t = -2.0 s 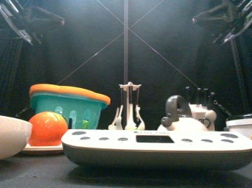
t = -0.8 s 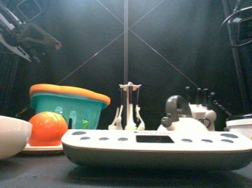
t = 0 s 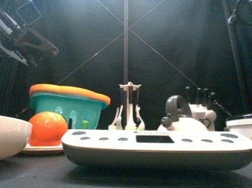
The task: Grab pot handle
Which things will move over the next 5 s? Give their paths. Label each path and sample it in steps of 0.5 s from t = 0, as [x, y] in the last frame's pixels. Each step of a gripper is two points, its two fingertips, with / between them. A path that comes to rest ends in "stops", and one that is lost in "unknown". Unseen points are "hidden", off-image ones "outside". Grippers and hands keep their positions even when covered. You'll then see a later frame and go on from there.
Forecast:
left gripper: [58, 52]/[37, 66] [59, 53]/[37, 67] [59, 53]/[36, 68] [59, 54]/[35, 69] [59, 55]/[35, 70] [59, 55]/[34, 70] [59, 56]/[34, 70] [58, 56]/[34, 71] [57, 58]/[33, 71] stops

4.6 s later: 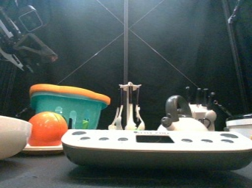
white pot with black lid: [250, 131] [250, 131] [249, 131] [242, 127] [236, 125] [235, 127] [234, 128] [233, 129] [228, 130] [224, 131] [224, 131]
white kettle with gray handle: [183, 124] [183, 124] [183, 124] [183, 124] [181, 124] [180, 124] [180, 124] [180, 124] [176, 125] [172, 125] [172, 125]
left gripper: [57, 58]/[33, 72] [57, 59]/[33, 72] [56, 59]/[33, 73] [56, 60]/[32, 73] [56, 60]/[32, 73] [56, 61]/[32, 74] [55, 61]/[32, 74] [55, 62]/[32, 74] stops

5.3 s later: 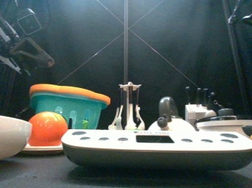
white pot with black lid: [224, 131] [224, 131] [224, 131] [225, 129] [229, 125] [241, 123] [243, 118] [230, 110] [217, 103] [212, 100] [212, 101]
left gripper: [54, 64]/[30, 76] [54, 64]/[30, 76] [53, 64]/[30, 76] [53, 64]/[29, 76] [53, 65]/[29, 76] [53, 65]/[29, 76] [53, 65]/[29, 76] [53, 65]/[29, 77] [52, 66]/[29, 77] [52, 66]/[28, 78] [50, 69]/[27, 80]
right gripper: outside outside outside outside outside outside outside outside [223, 88]/[227, 89] [215, 85]/[219, 86] [214, 86]/[218, 87]

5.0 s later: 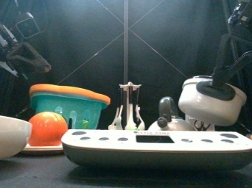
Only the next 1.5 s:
white pot with black lid: [212, 101] [209, 104] [206, 106] [204, 106]
right gripper: [214, 86]/[218, 87] [210, 88]/[214, 90] [205, 92]/[209, 94] [201, 92]/[205, 94]

